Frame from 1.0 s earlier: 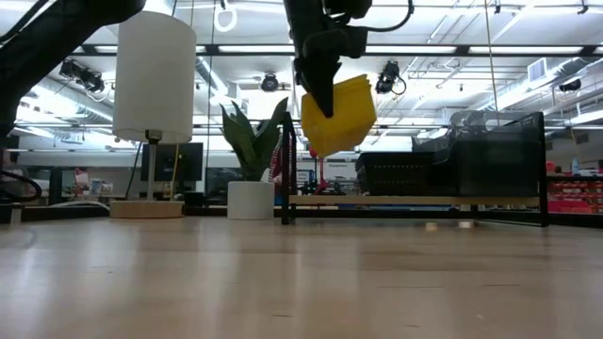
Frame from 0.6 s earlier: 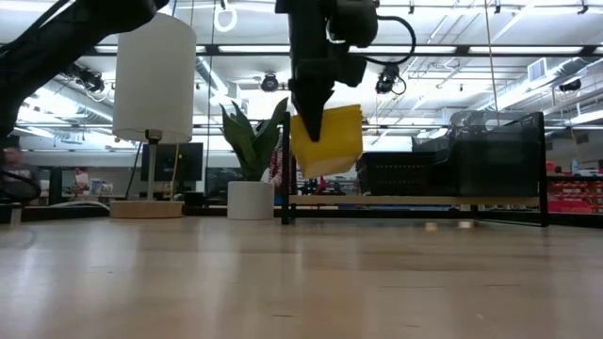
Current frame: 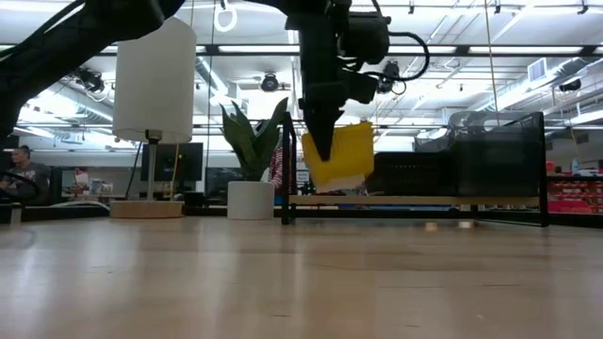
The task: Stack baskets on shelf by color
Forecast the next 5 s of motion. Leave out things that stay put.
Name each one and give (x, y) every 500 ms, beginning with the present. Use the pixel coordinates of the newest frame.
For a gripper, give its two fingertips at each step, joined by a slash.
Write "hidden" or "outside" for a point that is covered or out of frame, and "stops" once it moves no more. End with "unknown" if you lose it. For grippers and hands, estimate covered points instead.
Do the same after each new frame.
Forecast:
yellow plastic basket: (337, 156) (335, 171) stops
robot's left gripper: (327, 160)/(327, 161) (320, 162)/(326, 164) (356, 117)/(361, 116) (353, 54)/(355, 52) outside outside outside outside outside (182, 32)/(181, 31) (155, 70)/(152, 68)
robot's right gripper: outside outside outside/(442, 1) outside/(451, 25) (467, 52)/(459, 80) (469, 71)/(463, 95) stops

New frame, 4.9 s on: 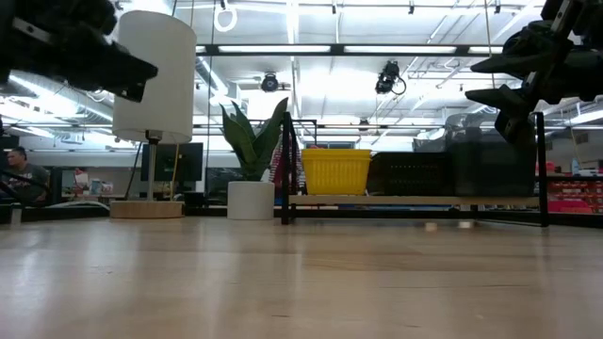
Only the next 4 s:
robot's left gripper: (160, 71)/(157, 69) (148, 73)/(145, 71) stops

